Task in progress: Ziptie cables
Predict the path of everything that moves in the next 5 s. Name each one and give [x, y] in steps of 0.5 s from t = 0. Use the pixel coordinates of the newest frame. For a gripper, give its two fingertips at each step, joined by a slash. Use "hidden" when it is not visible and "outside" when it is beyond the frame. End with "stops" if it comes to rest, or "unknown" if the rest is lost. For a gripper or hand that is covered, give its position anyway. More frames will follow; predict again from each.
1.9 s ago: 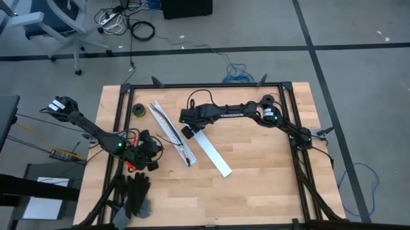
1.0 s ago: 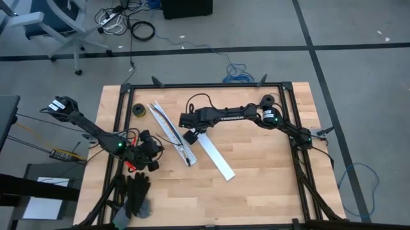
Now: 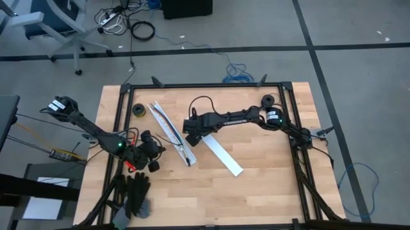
white flat raceway cover: [215, 148] [220, 151] [222, 157] [220, 164] [219, 168] [219, 172] [219, 176] [219, 177] [220, 179] [222, 181] [224, 182]
robot's left gripper: [165, 149]/[165, 149] [168, 154]/[168, 154] [176, 154]/[176, 154] [181, 148]/[181, 148] [181, 149]/[181, 149] [181, 149]/[181, 149] [181, 149]/[181, 149] [181, 149]/[181, 149] [181, 149]/[181, 149] [182, 153]/[182, 153] [184, 157]/[184, 157]
robot's right gripper: [201, 135]/[206, 130] [203, 140]/[208, 134] [204, 145]/[210, 139] [202, 153]/[208, 146] [199, 162]/[205, 155] [199, 163]/[204, 156] [201, 165]/[206, 159] [201, 165]/[206, 159] [200, 168]/[206, 161] [201, 169]/[207, 162] [205, 172]/[210, 164]

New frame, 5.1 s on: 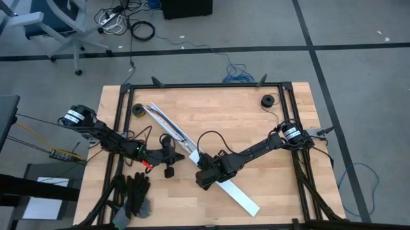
white flat raceway cover: [224, 183] [225, 183] [227, 184] [228, 186] [228, 187] [228, 187] [229, 189] stops
robot's left gripper: [185, 157]/[185, 157] [185, 164]/[183, 171] [186, 154]/[183, 160] [190, 151]/[186, 157] [192, 152]/[189, 157] [198, 146]/[194, 151] [198, 146]/[195, 152] [196, 147]/[192, 152] [195, 146]/[189, 154] [197, 148]/[191, 156] [199, 148]/[192, 156]
robot's right gripper: [205, 172]/[210, 164] [205, 173]/[211, 166] [208, 172]/[214, 164] [209, 173]/[215, 166] [210, 173]/[217, 166] [210, 174]/[217, 167] [211, 176]/[217, 169] stops

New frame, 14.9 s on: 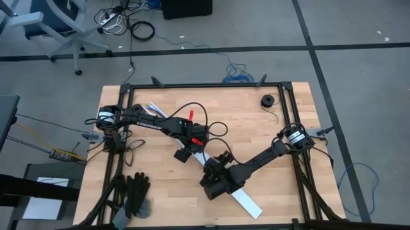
robot's left gripper: [198, 143]/[192, 153] [197, 141]/[192, 151] [194, 142]/[189, 153] [189, 148]/[184, 159] [180, 153]/[177, 163] [187, 151]/[184, 162] [186, 150]/[183, 159] [183, 144]/[179, 151] [183, 138]/[178, 144] [184, 136]/[180, 142] [191, 134]/[185, 144]
robot's right gripper: [205, 168]/[213, 158] [202, 166]/[210, 157] [208, 166]/[210, 162] [217, 163]/[217, 163] [223, 162]/[223, 162] [216, 162]/[216, 162] [212, 155]/[212, 155] [211, 154]/[211, 154] [210, 151]/[210, 151] stops

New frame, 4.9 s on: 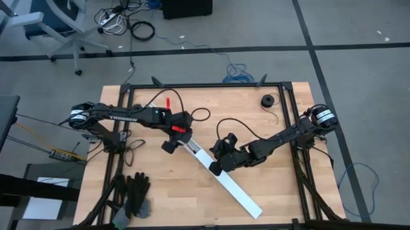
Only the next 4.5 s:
robot's left gripper: [189, 134]/[183, 143] [192, 139]/[185, 148] [195, 140]/[188, 149] [196, 142]/[190, 150] [195, 143]/[189, 151] [196, 143]/[190, 151] stops
robot's right gripper: [210, 149]/[210, 149] [210, 150]/[210, 150] [205, 150]/[205, 150] [203, 152]/[203, 152] stops

